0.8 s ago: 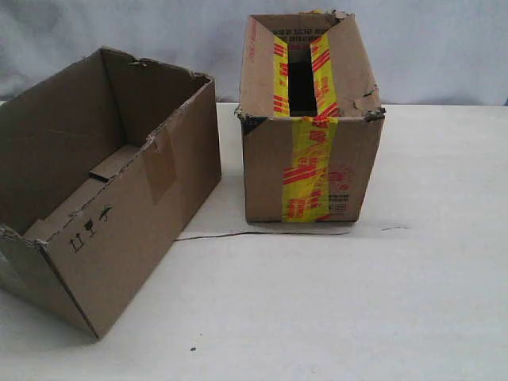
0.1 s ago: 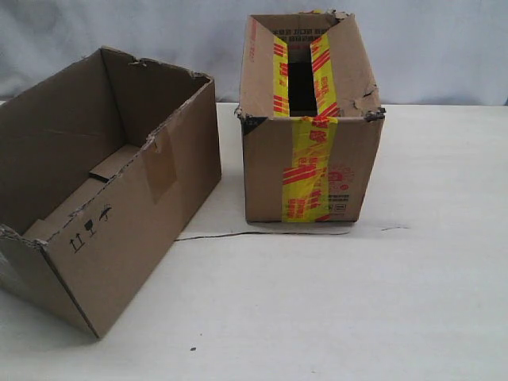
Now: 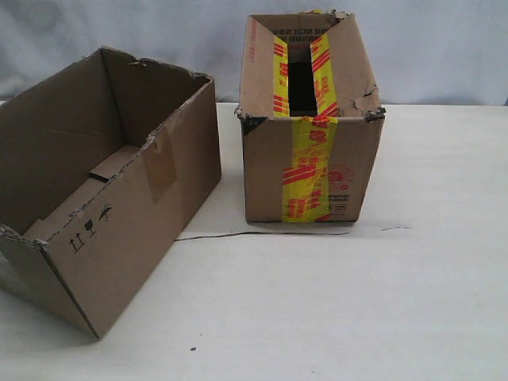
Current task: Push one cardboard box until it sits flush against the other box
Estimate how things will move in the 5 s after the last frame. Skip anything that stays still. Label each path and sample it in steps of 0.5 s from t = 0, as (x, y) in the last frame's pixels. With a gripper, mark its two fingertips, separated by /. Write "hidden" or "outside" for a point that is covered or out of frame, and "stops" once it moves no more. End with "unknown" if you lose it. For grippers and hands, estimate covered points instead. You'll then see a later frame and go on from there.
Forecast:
open cardboard box with white label: (103, 186) (103, 186) (118, 170) (147, 142) (167, 123) (170, 117) stops
robot's left gripper: outside outside (25, 236)/(25, 236) (104, 194)/(104, 194) (164, 174)/(164, 174) (165, 170)/(165, 170) (56, 211)/(56, 211) (4, 255)/(4, 255) outside outside outside

